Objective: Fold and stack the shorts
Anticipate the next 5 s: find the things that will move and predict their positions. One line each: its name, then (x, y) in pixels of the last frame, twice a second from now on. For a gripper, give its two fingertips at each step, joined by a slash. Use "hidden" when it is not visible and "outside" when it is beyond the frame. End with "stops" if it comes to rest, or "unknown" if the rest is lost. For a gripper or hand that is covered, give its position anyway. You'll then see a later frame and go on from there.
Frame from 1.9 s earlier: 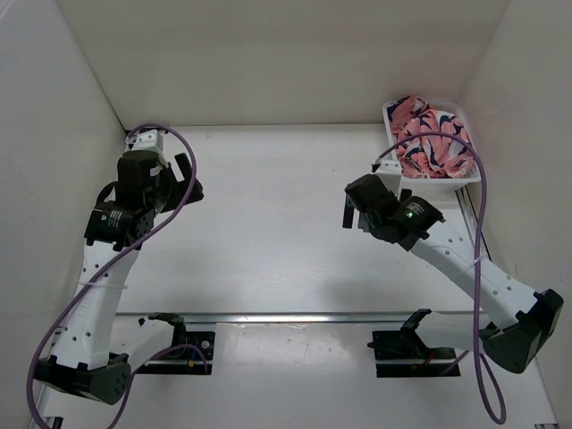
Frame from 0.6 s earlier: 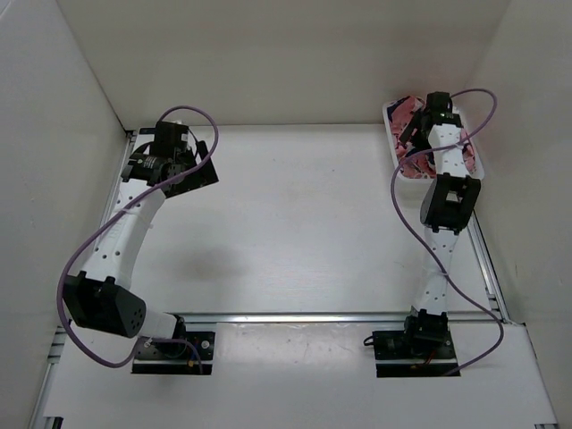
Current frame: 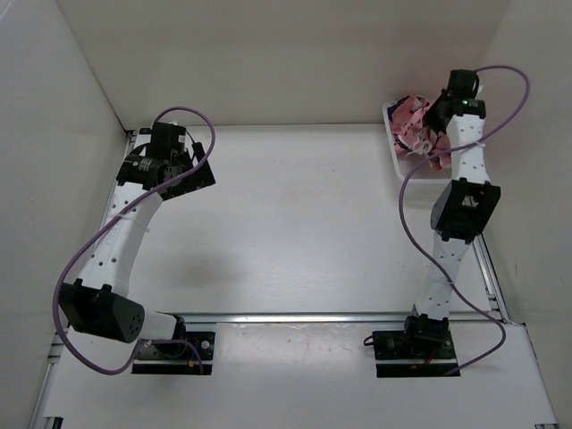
pink shark-print shorts: (423, 131) (372, 66) (320, 182) (308, 210) (310, 209) (301, 202) (264, 218) (259, 225) (260, 224) (265, 219) (266, 173)
robot's left gripper: (179, 192)/(209, 182) (162, 193)/(191, 175) (164, 206)/(191, 189) (213, 234)/(238, 223) (241, 223)/(258, 218) (246, 207)/(246, 207) (221, 172)/(221, 172) (190, 188)/(216, 177) (205, 270)/(231, 256) (224, 249)/(231, 246) (228, 158)/(228, 158)
robot's right gripper: (426, 122)/(426, 123) (365, 68)/(366, 68) (352, 185)/(365, 187) (328, 251)/(350, 259) (303, 254)/(322, 266) (308, 238)/(308, 238) (358, 224)/(358, 224) (314, 267)/(331, 279) (293, 267)/(303, 277) (299, 270)/(299, 270) (326, 170)/(326, 170)

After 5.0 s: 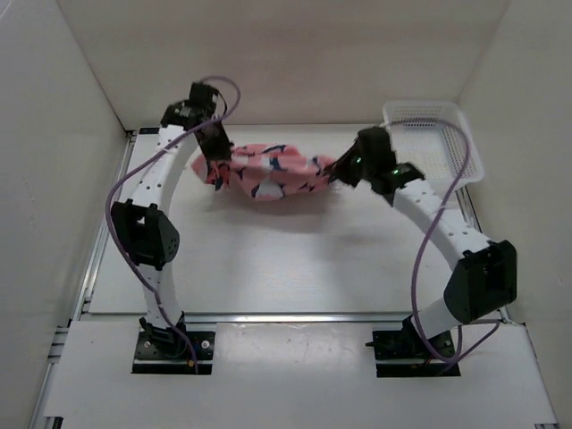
pink shark-print shorts: (266, 171) (296, 187) (308, 190) (308, 190) (308, 190) (303, 178) (301, 173) (307, 190) (306, 201) (306, 211) (306, 220)
robot's left gripper: (228, 158)/(228, 158) (195, 221)/(222, 207) (201, 229)/(227, 215) (222, 216)/(243, 205) (233, 200)/(233, 200) (222, 181)/(222, 181) (201, 146)/(201, 146) (221, 228)/(246, 217) (234, 211)/(242, 207) (230, 223)/(230, 223) (238, 235)/(238, 235)
robot's right gripper: (326, 170)/(326, 170) (362, 219)/(370, 224) (376, 252)/(385, 262) (369, 263)/(380, 277) (365, 243)/(376, 258) (362, 219)/(362, 219) (369, 154)/(369, 154) (373, 229)/(373, 229) (376, 227)/(376, 227) (376, 251)/(376, 251) (360, 268)/(374, 285)

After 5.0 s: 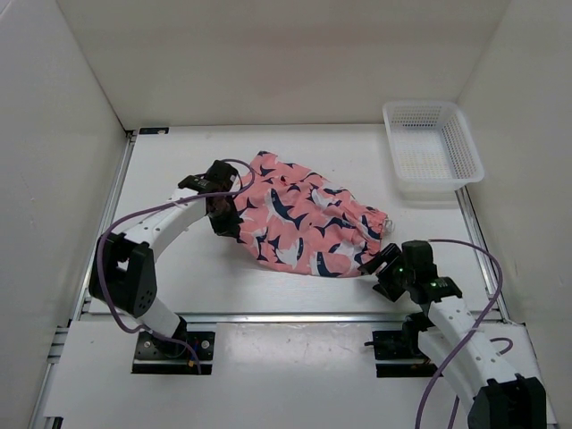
pink shark-print shorts: (306, 220) (307, 218) (301, 202) (275, 181) (261, 213) (262, 230) (268, 219) (267, 225) (276, 241) (281, 244) (276, 234)
robot's left gripper: (238, 235)/(238, 235) (239, 231)/(239, 231) (227, 221)/(227, 221) (172, 135)/(172, 135) (81, 165)/(81, 165) (159, 114)/(159, 114) (196, 125)/(196, 125) (193, 157)/(193, 157) (225, 255)/(225, 255) (215, 295)/(242, 281) (225, 297)/(236, 291)
robot's right gripper: (360, 268)/(374, 285) (363, 255)/(372, 267) (372, 247)/(372, 247) (396, 157)/(396, 157) (416, 177)/(416, 177) (370, 170)/(370, 170) (337, 173)/(337, 173) (341, 168)/(341, 168) (357, 193)/(357, 193) (362, 214)/(377, 221) (348, 222)/(360, 230)

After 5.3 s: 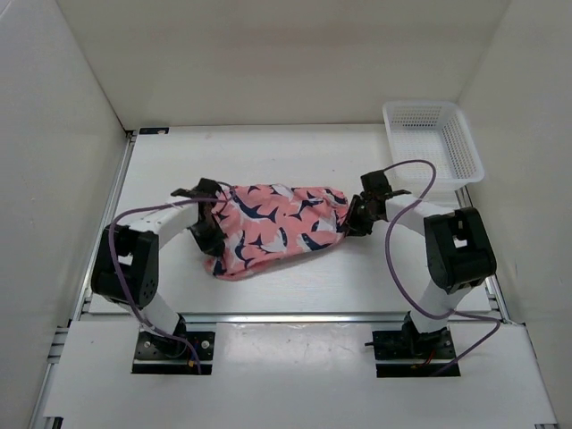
pink shark-print shorts: (273, 226) (259, 221) (271, 220) (286, 219) (293, 215) (285, 217) (281, 221) (289, 219) (301, 223) stops
robot's left gripper: (220, 256)/(220, 256) (180, 237)/(204, 222) (170, 235)/(191, 219) (186, 238)/(203, 227) (226, 231)/(226, 231) (241, 228)/(241, 228) (237, 228)/(237, 228) (234, 218)/(234, 218) (297, 233)/(297, 233) (300, 255)/(300, 255) (326, 254)/(326, 254)
robot's right gripper: (339, 231)/(345, 233) (332, 229)/(353, 238) (330, 232)/(330, 233) (368, 225)/(368, 225) (376, 192)/(376, 192) (312, 187)/(312, 187) (269, 208)/(269, 208) (346, 200)/(346, 200) (368, 225)/(368, 225) (379, 221)/(379, 221) (378, 221)/(378, 221)

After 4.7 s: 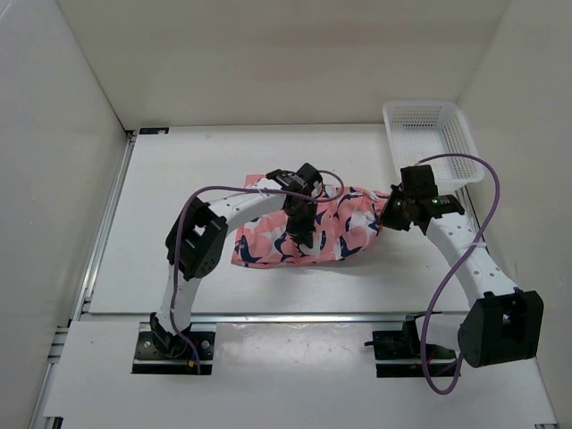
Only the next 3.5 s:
pink shark-print shorts: (303, 222) (304, 220) (312, 217) (299, 217) (287, 223) (283, 222) stops
robot's left gripper: (312, 247)/(312, 247) (324, 260)/(324, 260) (262, 211)/(262, 211) (248, 231)/(248, 231) (249, 230)/(249, 230) (240, 229)/(241, 229) (241, 209)/(241, 209) (256, 210)/(256, 210)
robot's right gripper: (378, 221)/(378, 221) (379, 222)/(379, 222) (379, 200)/(379, 200) (331, 185)/(331, 185) (282, 208)/(282, 208) (245, 212)/(267, 206) (309, 204)/(310, 204) (304, 226)/(304, 226)

